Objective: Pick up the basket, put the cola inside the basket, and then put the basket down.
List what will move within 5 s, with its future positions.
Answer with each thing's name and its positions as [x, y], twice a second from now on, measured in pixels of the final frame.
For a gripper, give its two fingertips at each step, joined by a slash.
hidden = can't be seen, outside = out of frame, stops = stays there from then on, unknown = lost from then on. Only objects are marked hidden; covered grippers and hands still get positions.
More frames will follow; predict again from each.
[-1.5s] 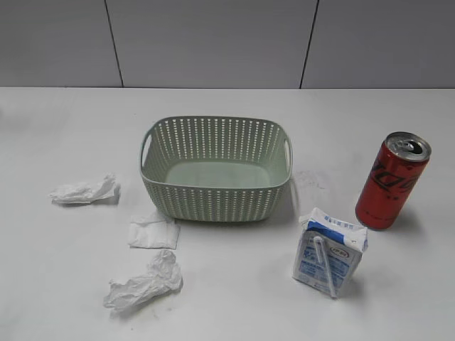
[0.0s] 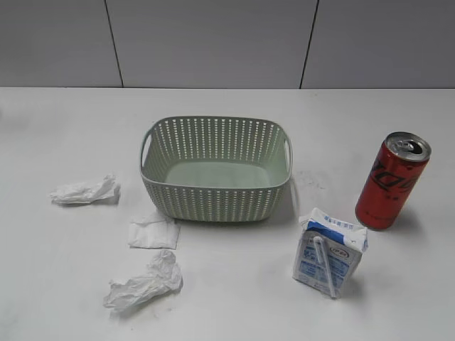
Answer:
green plastic basket: [216, 168] [216, 168] [216, 168] [216, 168] [216, 168] [216, 168] [216, 168] [218, 167] [223, 164] [186, 131] [181, 127]
robot's left gripper: outside outside outside outside outside [58, 105]/[101, 101] [130, 147]/[168, 146] [143, 164]/[166, 164] [163, 166]/[163, 166] [117, 126]/[118, 126] [116, 127]/[116, 127]
robot's right gripper: outside outside outside outside outside outside outside outside outside [433, 131]/outside [397, 139]/[448, 139]

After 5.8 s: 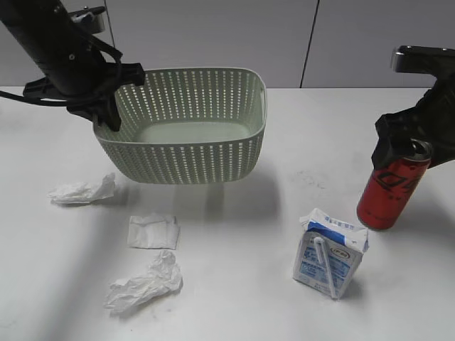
green plastic basket: [181, 125] [181, 125] [182, 122] [178, 123] [178, 125] [180, 128] [207, 143] [219, 153] [223, 157] stops
red cola can: [394, 181] [412, 117] [274, 2] [211, 105] [210, 106] [211, 106] [233, 121] [242, 132] [245, 137] stops
robot's left gripper: [116, 126]/[116, 126] [116, 126]/[116, 126] [117, 124]/[117, 124] [113, 120]/[113, 120] [110, 122]/[110, 122] [114, 124]/[114, 124] [141, 143]/[141, 143] [161, 153]/[163, 152] [147, 148]/[184, 142] [56, 55]/[102, 46] outside
robot's right gripper: [381, 164]/[421, 164] [400, 100]/[437, 98] outside [192, 91]/[221, 77] [184, 98]/[220, 83] [243, 7]/outside [441, 29]/outside outside outside outside outside

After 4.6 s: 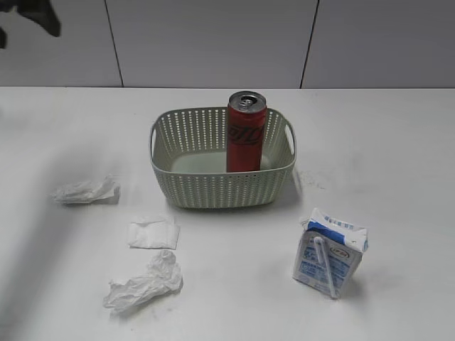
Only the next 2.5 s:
robot's left gripper: [2, 39]/[50, 31] outside outside stops

